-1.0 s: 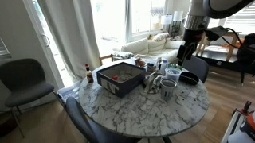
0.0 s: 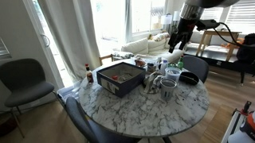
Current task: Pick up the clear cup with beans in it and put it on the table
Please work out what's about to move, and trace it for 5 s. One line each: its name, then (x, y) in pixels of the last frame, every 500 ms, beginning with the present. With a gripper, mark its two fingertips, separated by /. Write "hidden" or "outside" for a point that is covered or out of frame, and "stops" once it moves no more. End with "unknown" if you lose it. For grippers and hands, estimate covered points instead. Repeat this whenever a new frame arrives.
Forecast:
gripper: (180, 51)/(171, 54) (179, 47)/(170, 50) (188, 53)/(179, 55) (188, 55)/(179, 57) (181, 68)/(173, 68) (177, 70)/(169, 70) (174, 71)/(168, 71) (174, 72)/(168, 72) (170, 72)/(169, 72) (171, 71)/(170, 71) (172, 68)/(172, 67)

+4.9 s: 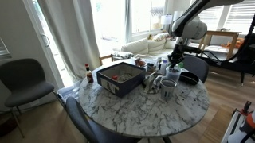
clear cup with beans: (174, 73) (175, 72) (178, 66) (177, 60) (175, 61) (170, 69) (164, 77) (161, 80) (153, 86) (148, 91) (145, 93)
gripper: (172, 68)/(172, 68) (174, 66)/(174, 66) (176, 60)/(175, 60) (176, 52)/(175, 52) (173, 53)/(173, 53) (168, 61)/(167, 61) (161, 69)/(161, 70) (161, 70)/(161, 70) (150, 76)/(150, 76) (145, 85)/(144, 85) (143, 86)/(142, 86)

